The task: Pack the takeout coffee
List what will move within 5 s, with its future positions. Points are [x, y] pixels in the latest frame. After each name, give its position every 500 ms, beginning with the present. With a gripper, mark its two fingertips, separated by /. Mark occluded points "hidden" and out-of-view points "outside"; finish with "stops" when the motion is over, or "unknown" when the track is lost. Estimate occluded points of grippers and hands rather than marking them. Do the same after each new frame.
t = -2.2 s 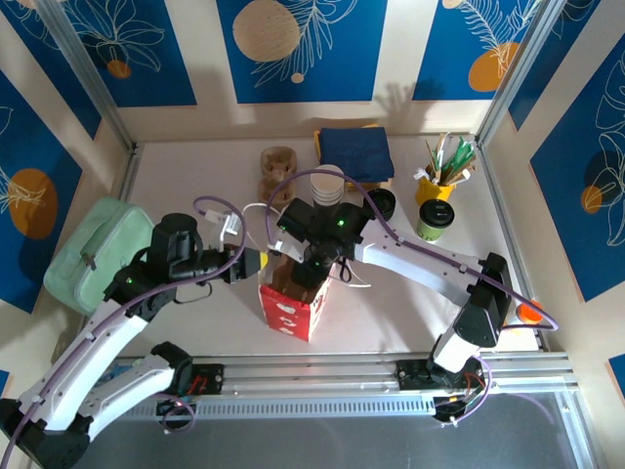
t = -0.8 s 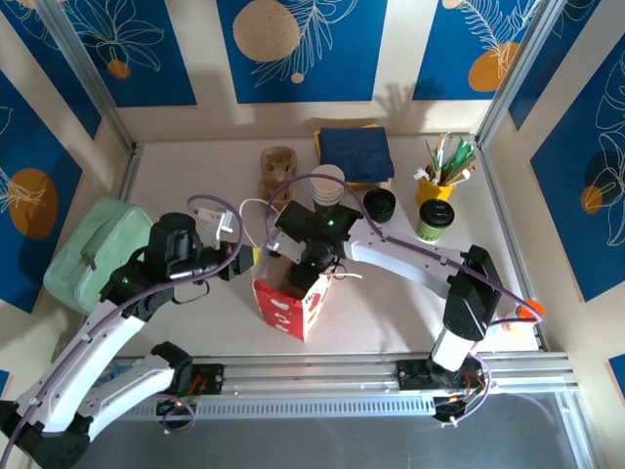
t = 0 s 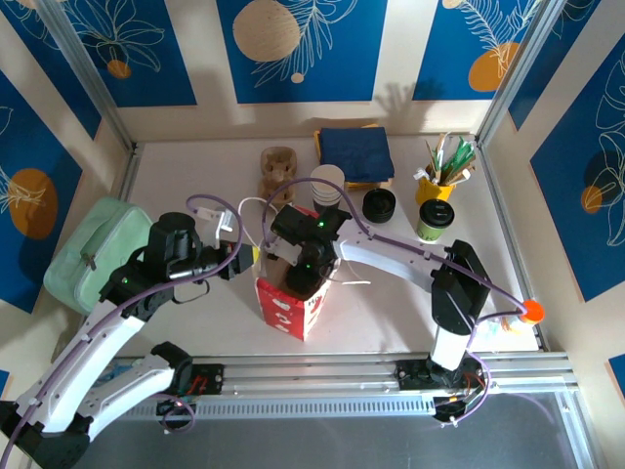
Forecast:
robot's left gripper: [258, 252]/[258, 252] [257, 251]/[258, 251] [257, 251]/[258, 251] [258, 251]/[258, 251] [258, 251]/[258, 251] [256, 248]/[259, 248] [241, 237]/[256, 239] [233, 238]/[250, 241] [222, 238]/[242, 240] [175, 247]/[197, 242] [171, 248]/[194, 243]
robot's right gripper: [300, 285]/[308, 271] [301, 289]/[309, 275] [300, 292]/[311, 271] [297, 287]/[309, 265] [290, 281]/[303, 259] [294, 230]/[324, 214] [327, 238]/[358, 245] [326, 245]/[347, 250] [329, 241]/[330, 242] [322, 242]/[323, 242] [313, 242]/[314, 242]

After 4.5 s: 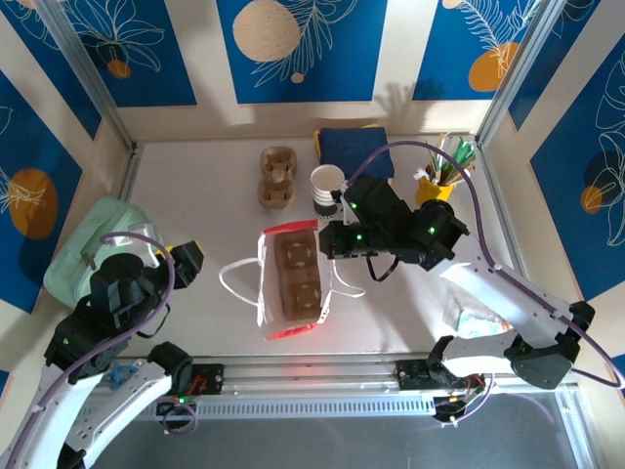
red paper bag: [295, 278] [297, 270] [299, 262] [303, 255] [311, 249] [319, 244] [323, 241] stops
brown cardboard cup carrier: [298, 275] [299, 270] [301, 266] [304, 262] [311, 259] [317, 257] stops
robot's left gripper: [175, 247]/[197, 242] [171, 248]/[194, 243] [172, 249]/[194, 242] [175, 250]/[197, 244] [177, 251]/[200, 244] [178, 250]/[201, 243] [179, 250]/[202, 243] [179, 250]/[204, 244] [180, 237]/[215, 236] [185, 235]/[225, 240] [185, 236]/[225, 242]
robot's right gripper: [322, 242]/[323, 242] [313, 242]/[314, 242] [322, 230]/[322, 230] [329, 222]/[330, 222] [338, 211]/[339, 211] [347, 207]/[348, 207] [346, 197]/[352, 199] [355, 184]/[374, 188] [402, 196]/[436, 205] [424, 205]/[462, 214] [428, 204]/[463, 214]

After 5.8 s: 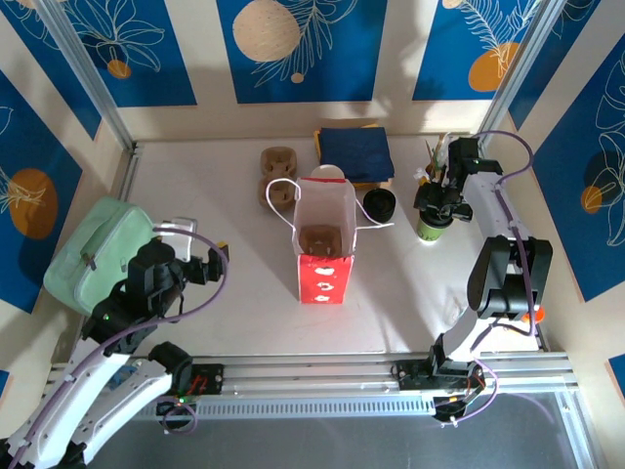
green coffee cup with black lid: [435, 221] [434, 221] [434, 222] [432, 223] [432, 224] [431, 224] [429, 226] [426, 228] stops
robot's right gripper: [424, 209]/[454, 216] [425, 209]/[454, 216] [426, 210]/[453, 216] [424, 212]/[452, 218] [424, 213]/[451, 219] [423, 214]/[450, 220] [420, 216]/[449, 221] [417, 217]/[446, 223] [415, 218]/[444, 224] stops

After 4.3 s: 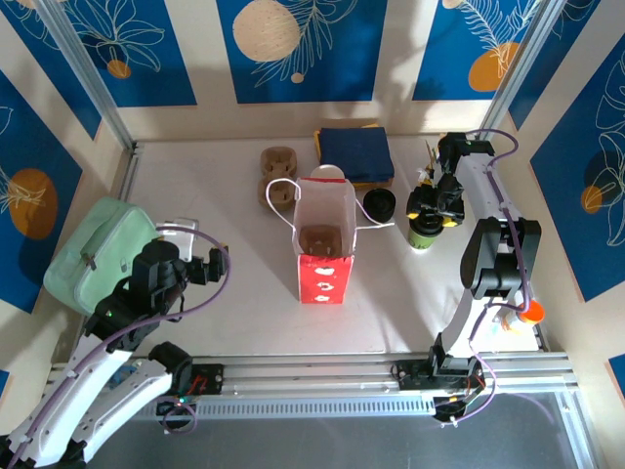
green coffee cup with black lid: [425, 229] [424, 230] [421, 233] [414, 236] [408, 233] [406, 212] [391, 186] [352, 192] [334, 215] [333, 224] [332, 233]
robot's left gripper: [181, 239]/[221, 245] [181, 239]/[221, 245] [181, 239]/[222, 245] [181, 239]/[222, 245] [197, 242]/[234, 250] [222, 240]/[251, 248] [247, 247]/[273, 258] [269, 252]/[294, 269] [286, 256]/[310, 276] [298, 263]/[321, 285] [283, 256]/[307, 280]
robot's right gripper: [415, 218]/[444, 224] [416, 222]/[443, 227] [412, 223]/[439, 226] [406, 227]/[431, 230] [399, 227]/[425, 228] [401, 204]/[429, 205] [391, 180]/[418, 182] [354, 186]/[380, 186] [330, 210]/[356, 207] [328, 226]/[353, 221] [320, 233]/[345, 227]

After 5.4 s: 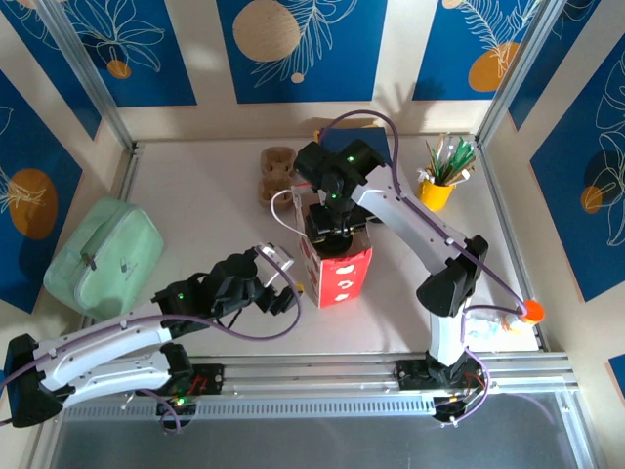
robot's right gripper: [323, 238]/[347, 232] [323, 244]/[347, 237] [330, 257]/[353, 249] [329, 256]/[352, 249] [327, 256]/[350, 249] [325, 255]/[348, 249] [325, 255]/[348, 249] [325, 255]/[348, 249] [324, 257]/[346, 251] stops

